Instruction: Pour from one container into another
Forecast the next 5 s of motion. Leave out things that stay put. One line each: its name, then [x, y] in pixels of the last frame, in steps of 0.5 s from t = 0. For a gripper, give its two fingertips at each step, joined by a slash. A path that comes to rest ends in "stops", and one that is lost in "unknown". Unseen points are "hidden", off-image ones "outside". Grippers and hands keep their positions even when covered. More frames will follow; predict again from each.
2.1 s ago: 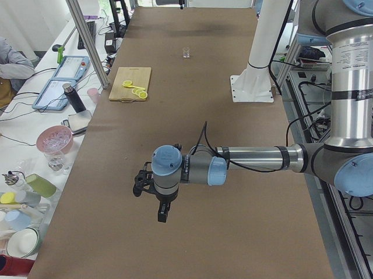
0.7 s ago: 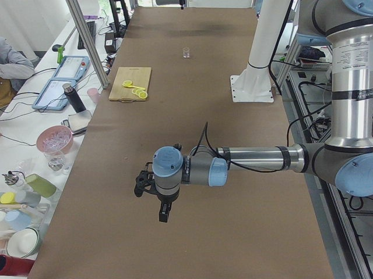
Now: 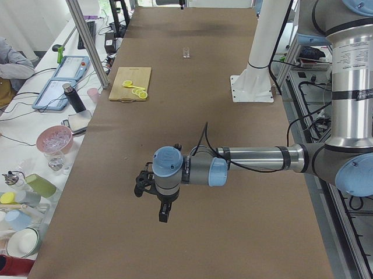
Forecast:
robot's left gripper: [166, 218]/[171, 196] [166, 219]/[171, 197] [166, 219]/[171, 197] [166, 220]/[171, 198] [166, 220]/[171, 198] [166, 220]/[171, 198] [166, 220]/[172, 198] [167, 220]/[172, 198] [167, 222]/[172, 199] [168, 222]/[172, 200] [168, 225]/[172, 203]
robot's right gripper: [183, 12]/[184, 7] [183, 12]/[184, 7] [183, 12]/[184, 7] [182, 11]/[184, 7] [182, 11]/[183, 6] [182, 11]/[183, 6] [180, 10]/[181, 5] [175, 10]/[176, 5] [173, 13]/[173, 9] [170, 17]/[170, 12] [168, 24]/[167, 20]

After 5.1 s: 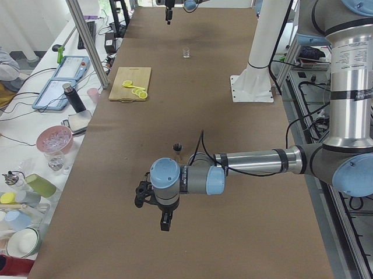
robot's left gripper: [168, 226]/[172, 203] [167, 226]/[171, 203] [167, 226]/[171, 203] [166, 223]/[171, 201] [150, 208]/[161, 188] [140, 195]/[155, 179] [139, 177]/[155, 164] [131, 152]/[148, 144] [126, 130]/[143, 125] [128, 123]/[145, 119] [127, 109]/[143, 107]
robot's right gripper: [169, 27]/[167, 23] [179, 34]/[173, 33] [185, 34]/[177, 34] [188, 37]/[178, 36] [190, 41]/[179, 41] [192, 43]/[181, 43] [191, 46]/[180, 45] [188, 48]/[178, 48] [191, 51]/[180, 52] stops

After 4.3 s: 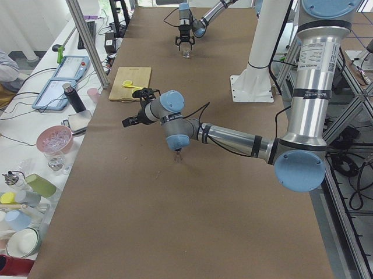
small clear glass cup: [186, 53] [186, 53] [186, 53] [186, 53] [186, 53] [185, 52] [180, 47] [176, 43] [174, 40] [172, 38] [170, 37]
robot's left gripper: [125, 125]/[142, 121] [127, 115]/[143, 112] [128, 103]/[143, 101] [139, 94]/[150, 88] [158, 93]/[165, 85] [176, 106]/[181, 96] [188, 118]/[191, 108] [197, 134]/[200, 123] [198, 152]/[201, 140] [199, 157]/[202, 145] [196, 160]/[199, 148]
robot's right gripper: [191, 52]/[181, 53] [191, 53]/[181, 54] [192, 54]/[181, 55] [192, 55]/[182, 56] [190, 56]/[183, 56] [188, 54]/[182, 55] [184, 51]/[179, 51] [180, 46]/[174, 46] [175, 42]/[169, 42] stops

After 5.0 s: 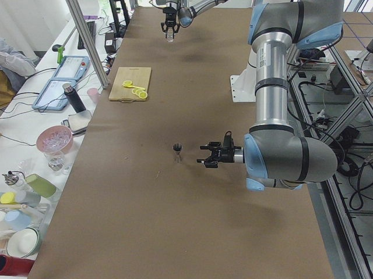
steel jigger: [178, 153] [178, 153] [178, 153] [178, 153] [178, 153] [177, 150] [177, 146] [169, 122] [162, 101] [156, 83] [151, 66]
robot's left gripper: [197, 160]/[200, 148] [188, 161]/[191, 150] [182, 161]/[184, 150] [175, 159]/[176, 149] [173, 158]/[174, 150] [172, 153]/[173, 150] [170, 137]/[171, 134] [163, 119]/[164, 117] [158, 99]/[159, 97] [149, 81]/[151, 80] [147, 68]/[149, 67]

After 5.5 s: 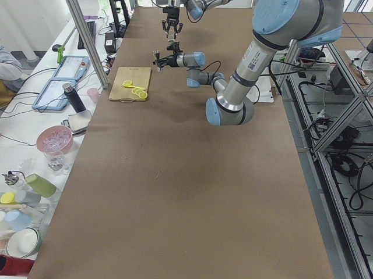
small clear glass cup: [171, 36] [174, 33] [177, 30] [179, 35] [176, 35] [171, 36] [165, 37] stops
steel jigger: [157, 61] [163, 60] [168, 59] stops
robot's left gripper: [155, 63]/[156, 62] [163, 62]/[165, 61] [165, 61]/[167, 60] stops
robot's right gripper: [175, 41]/[168, 40] [178, 36]/[171, 35] [183, 36]/[176, 36] [183, 39]/[176, 39] [179, 39]/[172, 39] [173, 39]/[166, 38] [170, 41]/[163, 40] [170, 41]/[163, 41] [171, 42]/[164, 42] stops

